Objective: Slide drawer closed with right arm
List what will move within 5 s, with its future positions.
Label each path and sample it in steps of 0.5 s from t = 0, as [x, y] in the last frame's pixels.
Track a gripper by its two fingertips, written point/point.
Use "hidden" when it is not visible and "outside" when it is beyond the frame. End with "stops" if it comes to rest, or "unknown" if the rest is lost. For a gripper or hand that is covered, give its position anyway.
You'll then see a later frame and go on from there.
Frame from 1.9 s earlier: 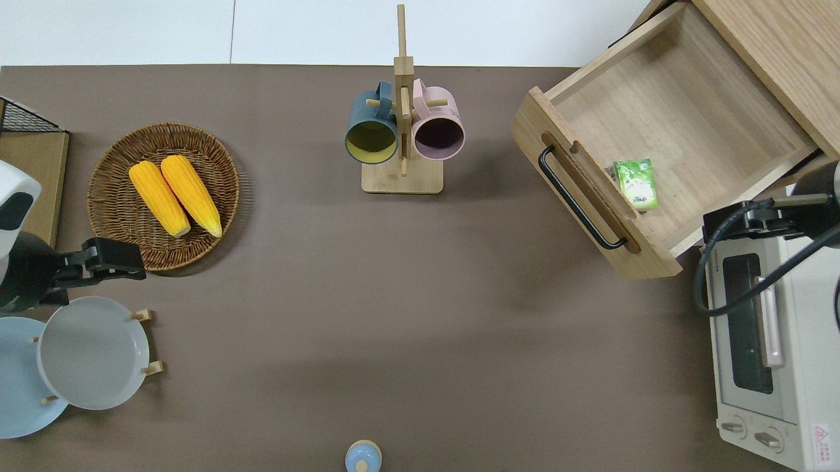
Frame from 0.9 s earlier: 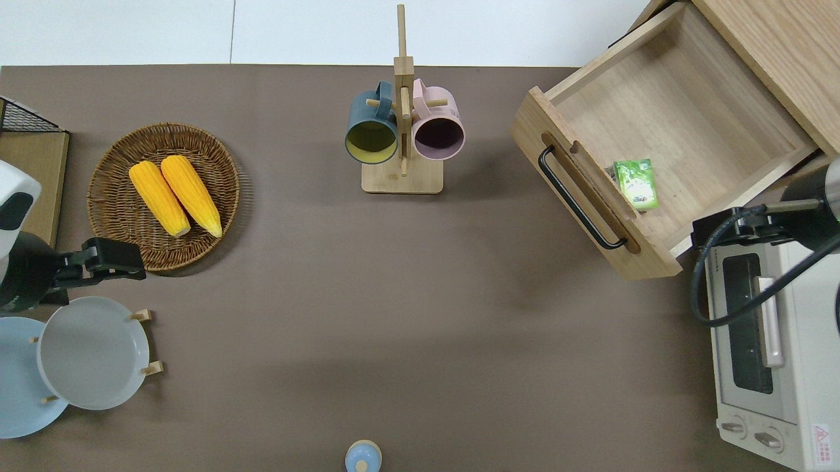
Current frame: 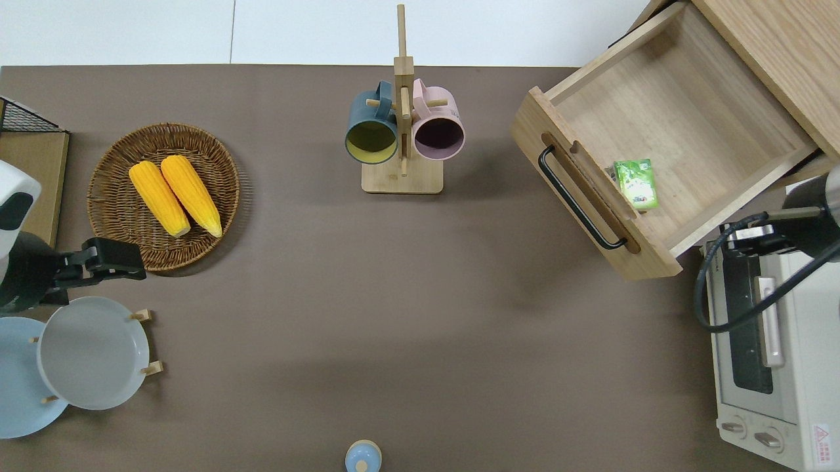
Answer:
wooden drawer with black handle: [667, 144] [667, 144] [667, 144] [667, 144] [667, 144] [667, 144] [667, 144] [667, 144] [678, 136] [700, 120] [721, 103]
robot's right gripper: [729, 253]/[728, 253] [714, 249]/[714, 249] [614, 259]/[613, 258] [549, 235]/[549, 234] [519, 216]/[519, 216] [508, 219]/[508, 218] [521, 210]/[520, 210] [524, 198]/[524, 197] [532, 184]/[531, 184] [550, 169]/[549, 169] [578, 162]/[578, 162]

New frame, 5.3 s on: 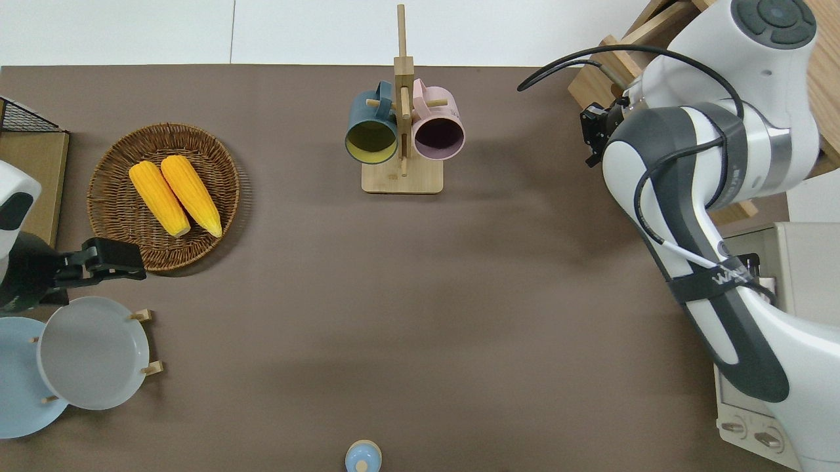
wooden drawer with black handle: [732, 94] [752, 82] [756, 80] [760, 78] [765, 74] [770, 71] stops
robot's right gripper: [590, 160]/[589, 160] [619, 157]/[618, 156] [635, 158]/[634, 157] [658, 152]/[658, 152] [679, 146]/[679, 146] [683, 145]/[682, 145] [682, 145]/[682, 145] [646, 145]/[645, 144] [621, 160]/[620, 160] [664, 198]/[663, 198] [719, 238]/[718, 238]

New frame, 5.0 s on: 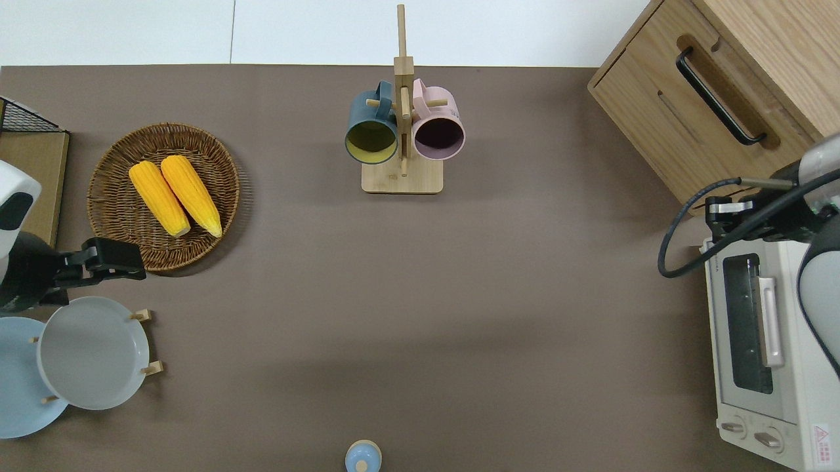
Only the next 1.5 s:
robot's right gripper: [719, 238]/[718, 238] [712, 246]/[701, 245] [758, 242]/[690, 234] [755, 237]/[683, 234]

